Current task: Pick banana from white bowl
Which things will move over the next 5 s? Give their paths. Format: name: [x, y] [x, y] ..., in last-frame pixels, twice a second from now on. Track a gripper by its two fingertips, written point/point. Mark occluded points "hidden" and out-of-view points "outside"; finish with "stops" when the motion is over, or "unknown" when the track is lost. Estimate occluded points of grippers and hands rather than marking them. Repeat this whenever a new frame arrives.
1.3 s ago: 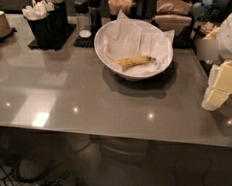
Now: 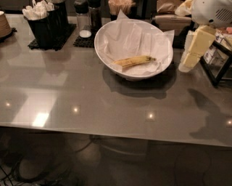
robot gripper with cream fingers: [184, 70]/[178, 13] [179, 68]/[174, 11] [167, 64]/[162, 11] [152, 59]/[146, 11] [144, 56]/[138, 17] [139, 54]/[134, 26] [134, 53]/[130, 35] [130, 63]/[127, 45] [127, 68]/[124, 51] [125, 68]/[123, 55] [124, 66]/[123, 56]

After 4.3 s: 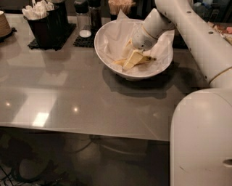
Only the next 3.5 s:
yellow banana: [134, 61] [133, 60] [131, 60] [137, 52] [142, 44] [148, 38] [155, 34] [159, 32]
robot gripper with cream fingers: [125, 69]/[123, 54] [124, 67]/[123, 56] [123, 65]/[123, 57] [130, 55]/[130, 45] [137, 44]/[137, 33] [143, 35]/[144, 24] [149, 31]/[152, 19] [153, 28]/[157, 15]

